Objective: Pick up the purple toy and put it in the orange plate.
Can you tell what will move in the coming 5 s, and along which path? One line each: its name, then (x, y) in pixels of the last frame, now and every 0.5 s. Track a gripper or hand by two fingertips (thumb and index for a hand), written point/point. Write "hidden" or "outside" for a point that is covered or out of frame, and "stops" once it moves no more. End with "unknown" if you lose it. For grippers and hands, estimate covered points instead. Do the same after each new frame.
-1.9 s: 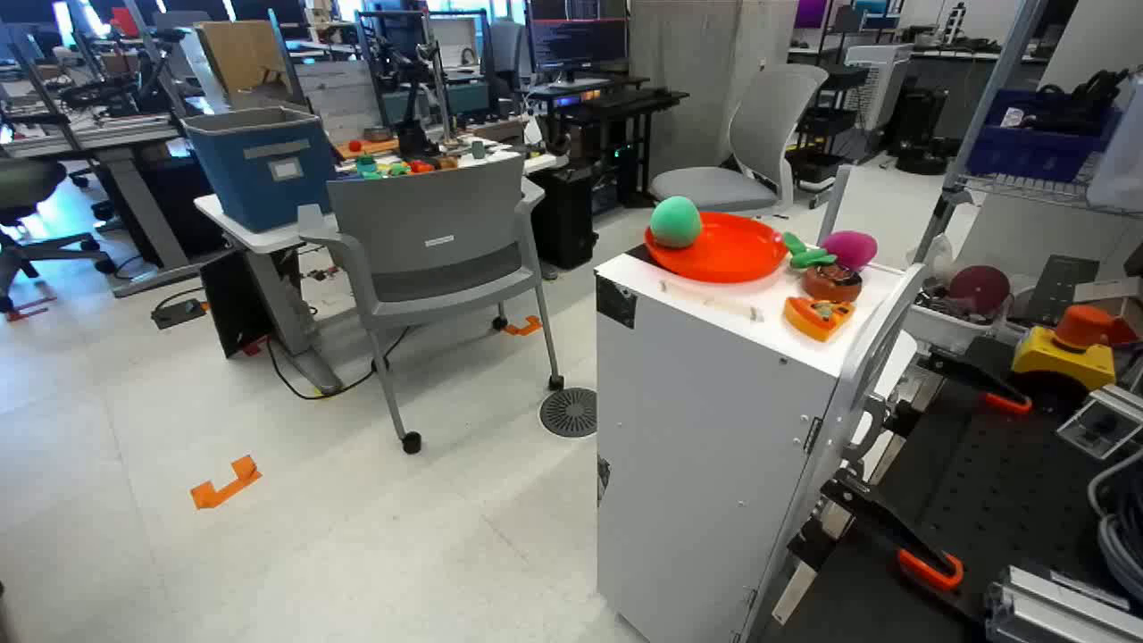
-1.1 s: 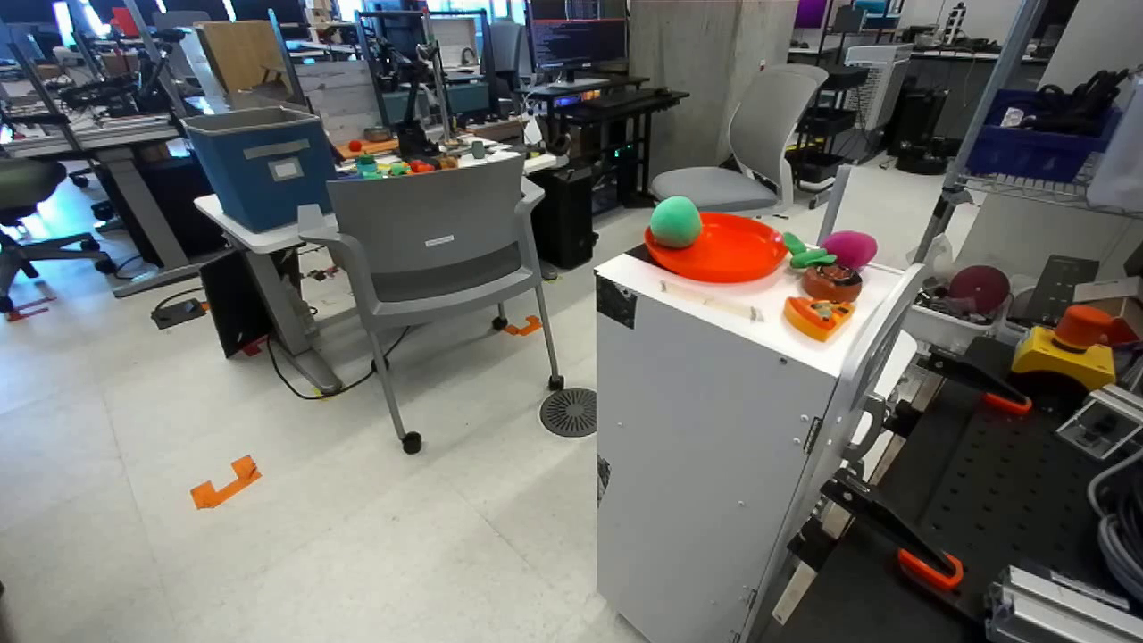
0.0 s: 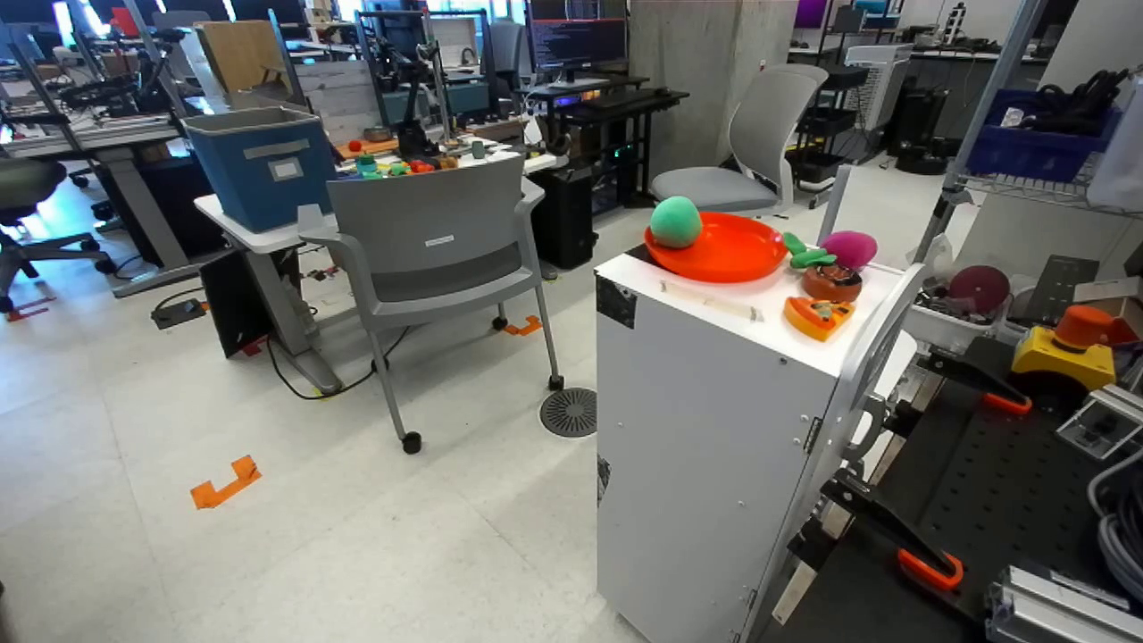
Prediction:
gripper: outside outside outside outside outside outside outside outside outside/(849, 6) (893, 50)/(832, 62) (875, 60)/(813, 69)

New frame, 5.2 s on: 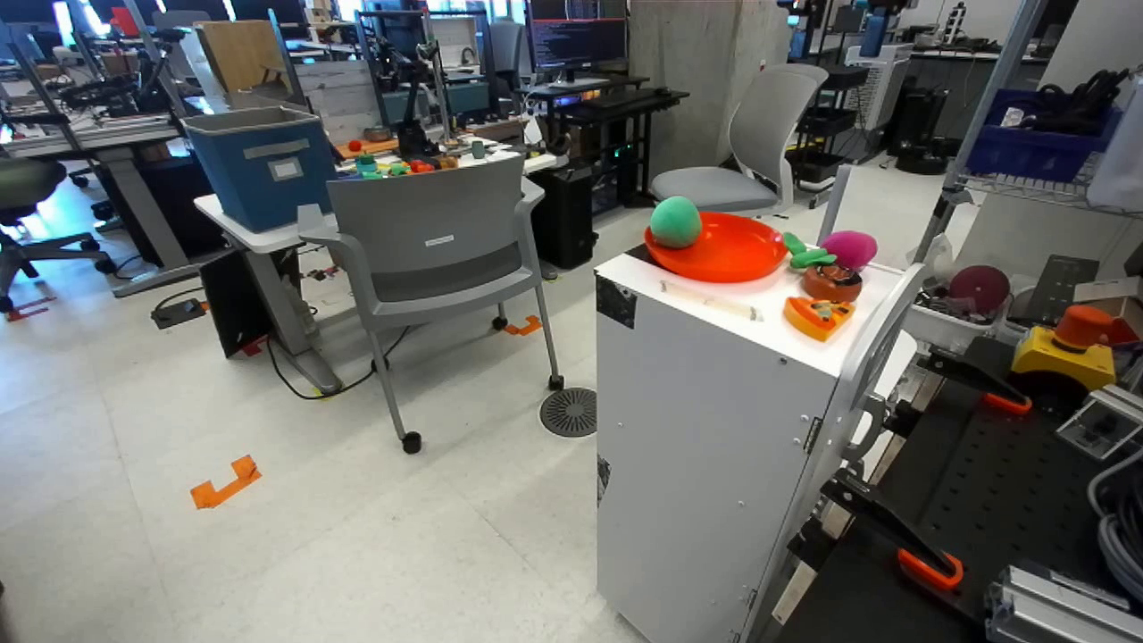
gripper: (868, 57)/(803, 60) (863, 55)/(796, 55) (892, 34)/(825, 40) (908, 31)/(842, 39) (905, 38)/(839, 48) (857, 47)/(795, 54) (841, 52)/(783, 56) (854, 74)/(797, 81) (872, 88)/(815, 98) (872, 92)/(816, 103) (893, 100)/(838, 116)

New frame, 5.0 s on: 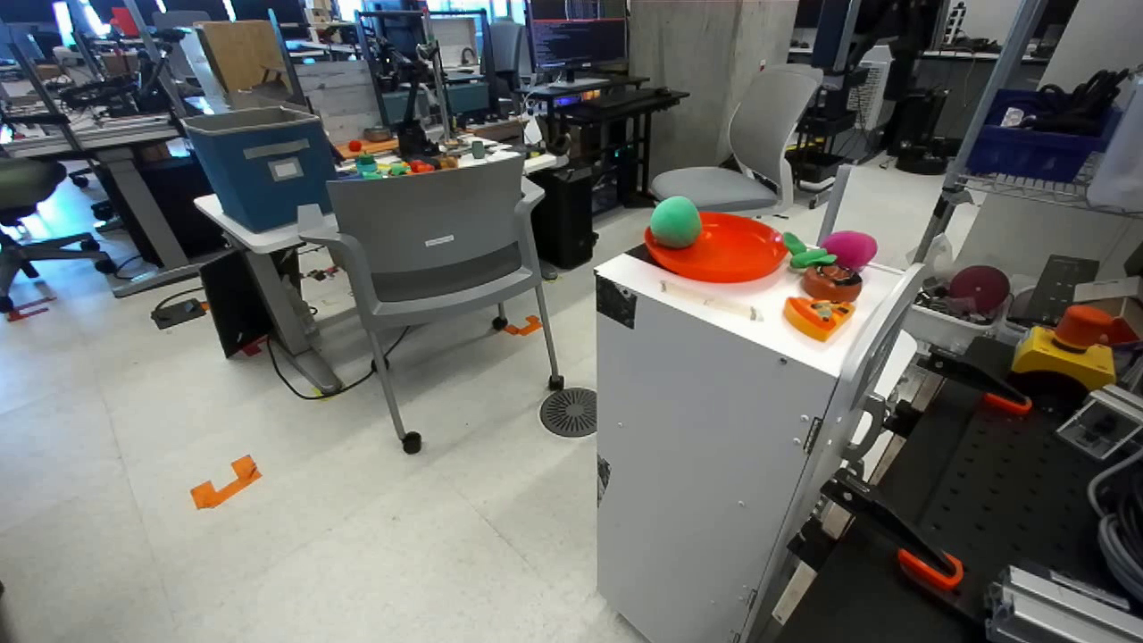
gripper: (893, 100)/(838, 116) (912, 105)/(858, 124) stops

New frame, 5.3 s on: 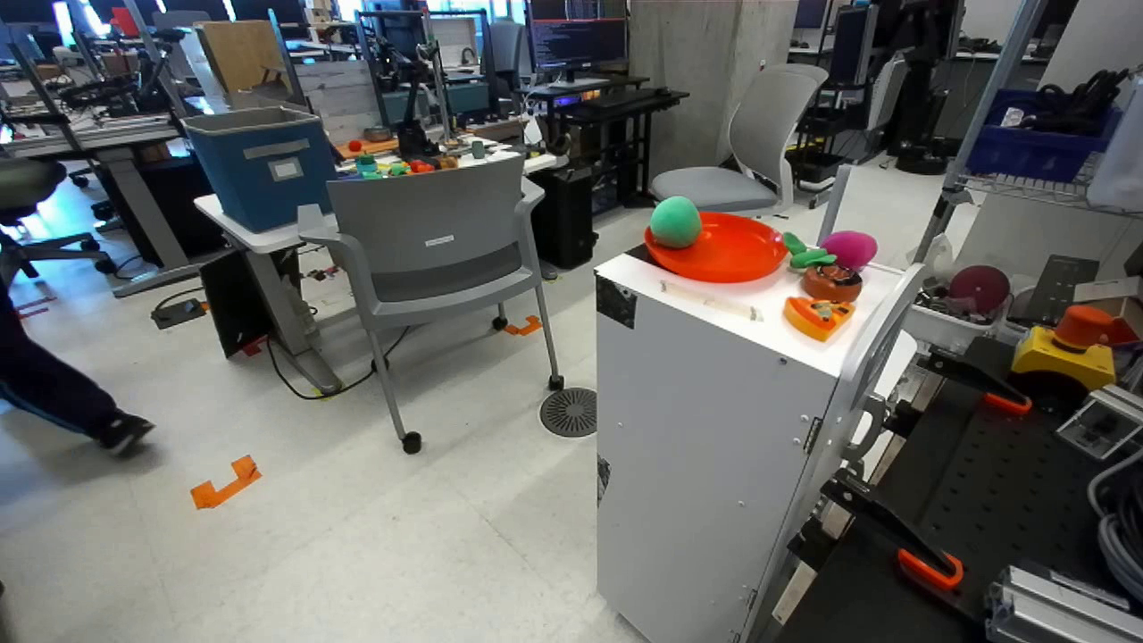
silver water bottle: hidden (71, 89) (335, 83) hidden hidden hidden hidden hidden hidden hidden hidden
human hand on the left: outside (36, 36)/(27, 43) (309, 44)/(338, 40) outside outside outside outside outside outside outside outside
human hand on the right: outside (25, 12)/(43, 7) (333, 12)/(358, 7) (557, 8)/(578, 3) (730, 5)/(746, 0) outside outside outside outside outside outside

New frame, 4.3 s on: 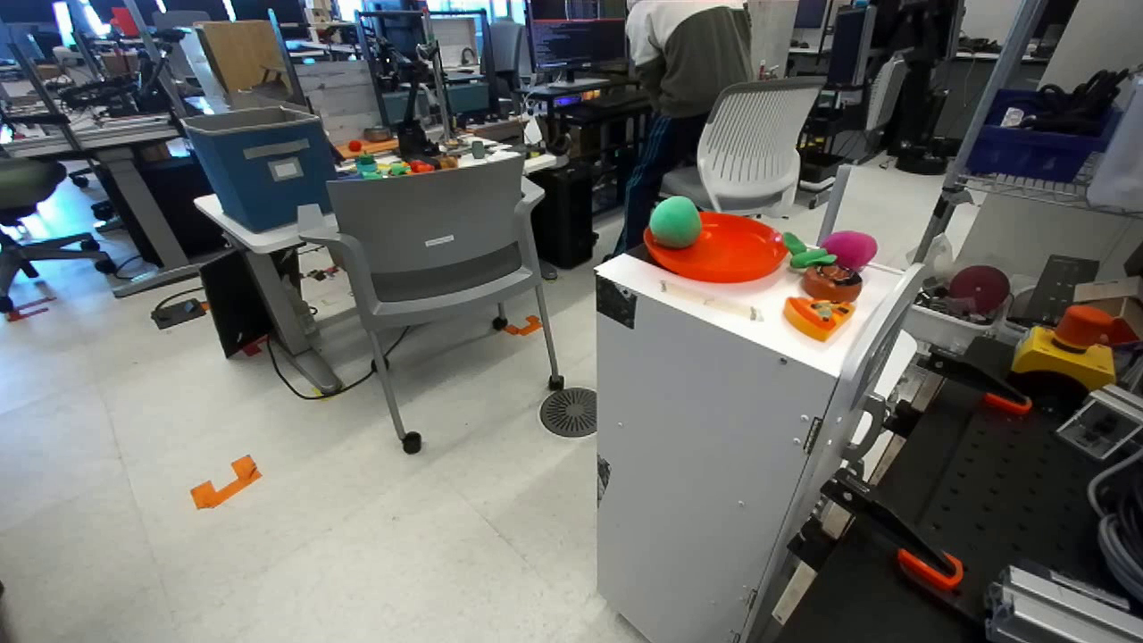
light grey swivel chair: (746, 159) (750, 159) (748, 158) (739, 156) (705, 152) (694, 150) (689, 151) stops
human hand on the left: outside outside outside outside outside (627, 148)/(623, 155) outside outside (637, 160)/(638, 168) (655, 79)/(661, 75) (663, 73)/(670, 73)
gripper: (911, 110)/(857, 129) (907, 114)/(849, 132) (911, 130)/(854, 149) (908, 139)/(852, 159) (905, 146)/(851, 167) (890, 155)/(835, 172) (882, 163)/(822, 167) (883, 158)/(822, 158) (906, 173)/(847, 176) (915, 176)/(856, 179) (930, 172)/(871, 177)

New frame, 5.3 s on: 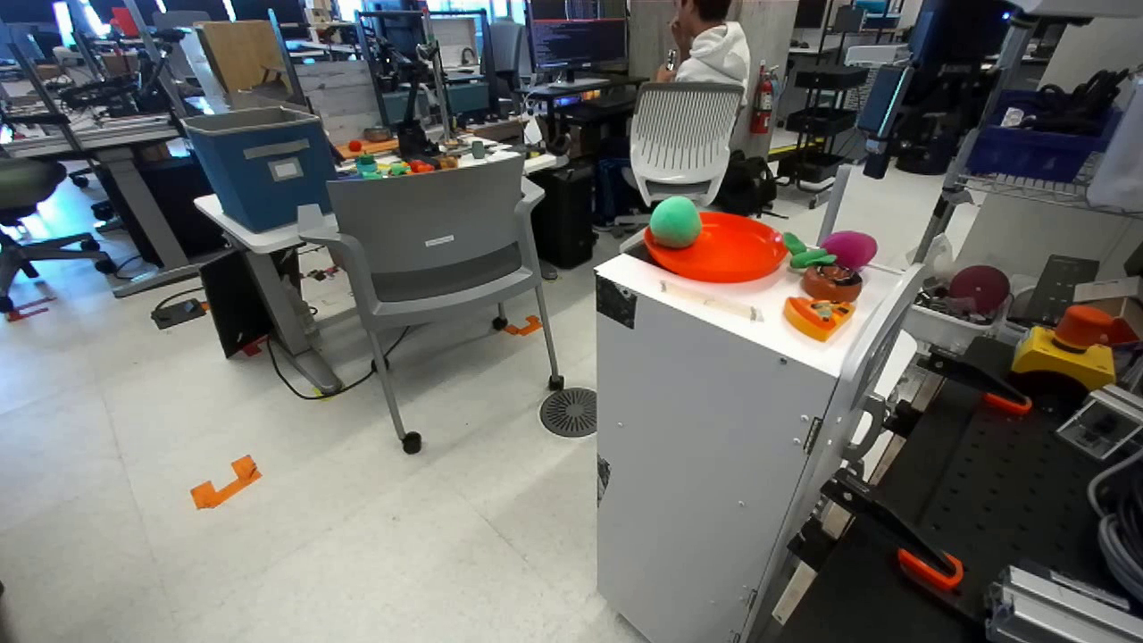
human hand on the left: (664, 70)/(672, 71) (661, 71)/(668, 71) outside (593, 100)/(582, 96) stops
human hand on the right: (682, 27)/(679, 20) (666, 55)/(659, 52) outside outside outside outside outside outside outside outside outside
gripper: (934, 171)/(876, 178) (934, 172)/(875, 178) (935, 177)/(874, 183) (934, 194)/(874, 202) (935, 202)/(874, 211) (937, 206)/(877, 218) (937, 207)/(876, 220) (936, 207)/(876, 221) (920, 209)/(861, 223) (898, 221)/(840, 237) (881, 228)/(822, 245)

